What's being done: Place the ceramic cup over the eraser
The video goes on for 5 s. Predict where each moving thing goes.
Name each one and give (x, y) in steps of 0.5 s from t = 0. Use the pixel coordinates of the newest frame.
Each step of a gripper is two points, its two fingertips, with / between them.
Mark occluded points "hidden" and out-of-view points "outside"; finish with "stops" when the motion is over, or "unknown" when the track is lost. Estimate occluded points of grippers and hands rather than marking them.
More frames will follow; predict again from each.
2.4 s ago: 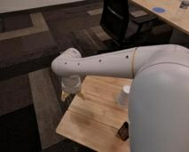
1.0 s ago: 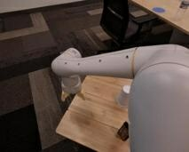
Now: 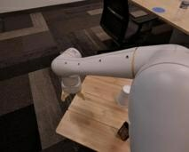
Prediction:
robot's right gripper: (65, 100)/(84, 98) (65, 100)/(84, 98) (66, 100)/(84, 98) (66, 100)/(84, 98) (67, 97)/(86, 96) (85, 94)/(104, 93) (98, 91)/(117, 93) (98, 91)/(117, 93) (104, 90)/(123, 92) (114, 86)/(133, 91) (119, 86)/(137, 91)

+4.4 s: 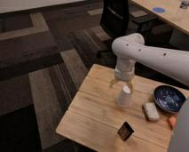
white cup: (126, 96) (126, 96) (126, 96) (126, 96) (126, 97) (124, 94) (119, 95) (114, 101) (117, 107) (124, 115) (126, 122)
robot's right gripper: (112, 87)/(131, 91) (119, 86)/(137, 91) (119, 87)/(137, 92) (119, 88)/(136, 92) (126, 93)/(129, 94) (126, 90)/(127, 90) (119, 90)/(120, 90) (112, 94)/(114, 94) (119, 100)/(120, 101) (128, 108)/(130, 109) (129, 114)/(131, 114)

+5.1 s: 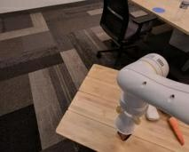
white cup: (126, 123) (128, 125) (128, 128) (128, 130) (126, 130) (125, 130) (123, 128) (120, 122) (119, 121) (118, 121) (120, 121)
robot's right gripper: (130, 115)/(131, 115) (132, 117)/(134, 118) (133, 119)/(135, 120) (132, 122)/(134, 123) (129, 122)/(131, 123) (127, 123)/(129, 123) (126, 121)/(128, 122) (122, 113)/(123, 114) (120, 110)/(121, 111) (119, 114)/(120, 114) (120, 115)/(122, 116)

